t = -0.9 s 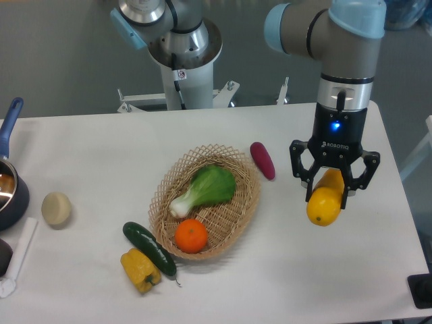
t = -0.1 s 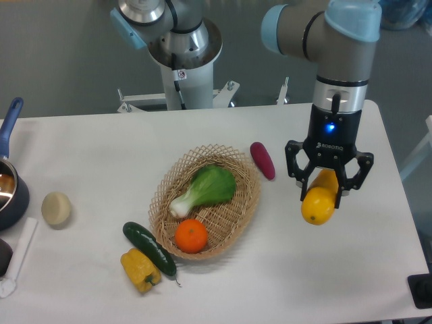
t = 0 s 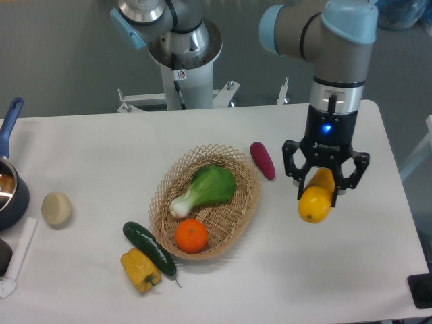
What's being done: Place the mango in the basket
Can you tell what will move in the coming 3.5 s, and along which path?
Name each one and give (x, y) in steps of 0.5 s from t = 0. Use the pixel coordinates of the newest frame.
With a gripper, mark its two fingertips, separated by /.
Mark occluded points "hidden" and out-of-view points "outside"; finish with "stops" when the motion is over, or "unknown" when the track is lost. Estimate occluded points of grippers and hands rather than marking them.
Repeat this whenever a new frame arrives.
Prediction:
yellow mango: (317, 196) (258, 192) (200, 198) (185, 195) (174, 191) (175, 187) (175, 184) (175, 182)
gripper: (323, 204)/(310, 202) (265, 196)/(254, 192) (205, 204)/(195, 200) (185, 199)/(173, 193) (183, 198)/(167, 191) (201, 198)/(165, 183) (262, 202)/(216, 193) (343, 161)/(292, 154)

